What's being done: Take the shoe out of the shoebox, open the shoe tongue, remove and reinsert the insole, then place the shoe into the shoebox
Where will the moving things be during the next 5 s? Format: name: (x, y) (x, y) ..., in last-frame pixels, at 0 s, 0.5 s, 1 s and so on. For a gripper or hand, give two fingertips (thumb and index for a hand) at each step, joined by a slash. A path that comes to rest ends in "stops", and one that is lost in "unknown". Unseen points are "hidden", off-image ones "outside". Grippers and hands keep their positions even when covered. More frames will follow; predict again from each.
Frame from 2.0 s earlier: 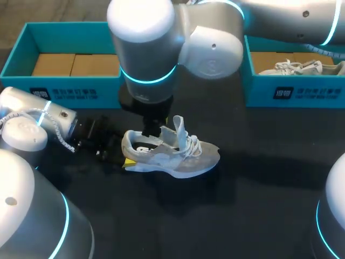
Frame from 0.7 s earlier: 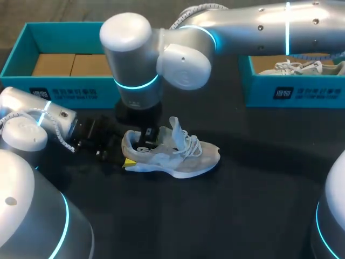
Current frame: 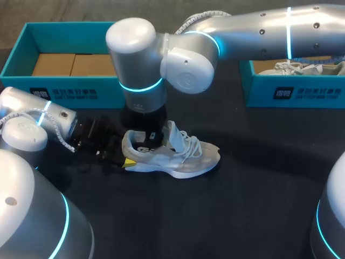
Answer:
black insole with white logo: (168, 155) (168, 155) (168, 155) (168, 155) (168, 155) (169, 151) (170, 147) (170, 142) (161, 140) (154, 139) (151, 139)
robot's right gripper: (159, 148)/(159, 148) (162, 148)/(162, 148) (162, 150)/(163, 147) (160, 152)/(163, 145) (159, 157)/(162, 150) (162, 156)/(162, 155) (166, 147)/(166, 147) (173, 135)/(173, 135) (162, 130)/(162, 130) (151, 127)/(151, 127) (148, 130)/(149, 127)

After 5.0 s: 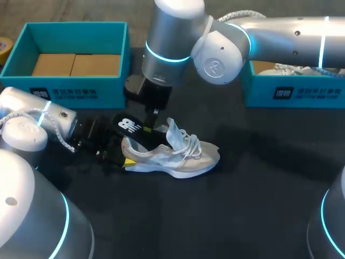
black insole with white logo: (151, 139) (151, 139) (151, 139) (151, 139) (151, 139) (151, 139) (151, 139) (147, 131) (139, 111) (130, 85) (125, 76)
robot's right gripper: (148, 130)/(149, 127) (145, 128)/(148, 121) (150, 122)/(153, 117) (152, 128)/(154, 123) (146, 126)/(148, 122) (141, 130)/(142, 126) (139, 133)/(140, 130) (135, 124)/(135, 124) (124, 92)/(124, 92) (114, 69)/(114, 69) (110, 62)/(110, 62)

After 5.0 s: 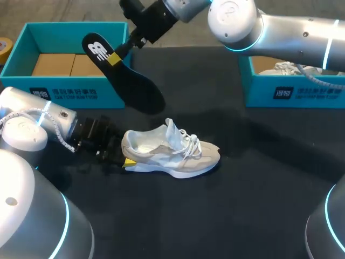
black insole with white logo: (125, 76) (125, 76) (121, 70) (120, 57) (130, 55) (142, 55) (154, 55) (161, 54) (165, 53) (173, 54) (192, 64)
robot's right gripper: (110, 62)/(110, 62) (110, 62)/(110, 62) (105, 54)/(105, 54) (105, 38)/(105, 38) (121, 27)/(121, 27) (137, 21)/(138, 22) (146, 22)/(147, 22) (154, 19)/(154, 20) (154, 21)/(155, 21) (166, 14)/(167, 15) (201, 29)/(201, 30)

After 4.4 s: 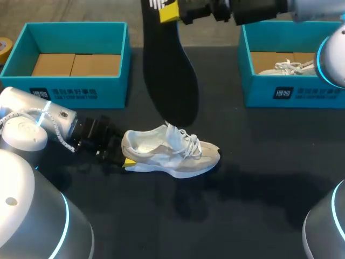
black insole with white logo: (169, 52) (188, 62) (207, 73) (214, 77) stops
yellow tape roll: (2, 50) (2, 47) (1, 43) (0, 34) hidden hidden hidden hidden hidden hidden hidden
human hand: outside outside outside outside outside (6, 44)/(8, 48) outside outside (142, 6)/(137, 12) outside outside
robot's left gripper: (139, 144)/(135, 162) (139, 144)/(135, 162) (139, 144)/(135, 162) (139, 144)/(135, 162) (138, 142)/(133, 162) (132, 140)/(125, 158) (120, 137)/(113, 154) (119, 124)/(112, 142) (123, 114)/(115, 134) (130, 112)/(122, 134) (133, 113)/(125, 135)
robot's right gripper: (160, 17)/(161, 17) (195, 25)/(195, 26) (213, 41)/(213, 41) (212, 46)/(212, 46) stops

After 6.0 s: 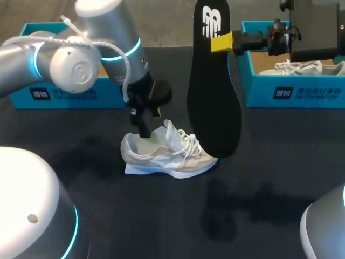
white and beige sneaker: (169, 154) (169, 154) (168, 153) (163, 141) (166, 135) (170, 132) (174, 132) (177, 140) (176, 144) stops
robot's left gripper: (156, 117)/(151, 139) (166, 127)/(162, 142) (164, 137)/(164, 138) (159, 125)/(158, 126) (168, 119)/(167, 119) (175, 116)/(174, 116) (180, 120)/(178, 119) (184, 132)/(183, 131) (193, 134)/(182, 129) (202, 109)/(176, 103) (197, 91)/(167, 91)

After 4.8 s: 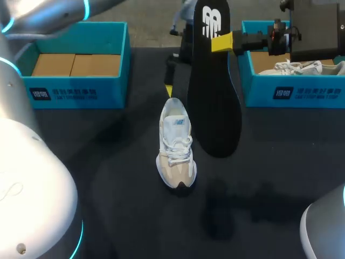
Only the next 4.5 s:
black insole with white logo: (214, 77) (214, 77) (214, 77) (215, 77) (218, 74) (214, 63) (190, 58) (175, 61) (174, 58) (169, 53)
robot's left gripper: (199, 98)/(171, 96) (190, 78)/(159, 82) (183, 71)/(154, 85) (179, 69)/(154, 90) (175, 48)/(157, 74) (171, 40)/(161, 69) (179, 44)/(174, 72) (181, 48)/(180, 63) (178, 58)/(178, 59) (173, 55)/(172, 56)
robot's right gripper: (212, 46)/(212, 46) (212, 46)/(212, 46) (212, 46)/(212, 46) (212, 46)/(213, 46) (218, 40)/(218, 41) (219, 29)/(219, 30) (200, 28)/(200, 29) (186, 32)/(186, 33) (188, 32)/(189, 32) (186, 22)/(188, 41)

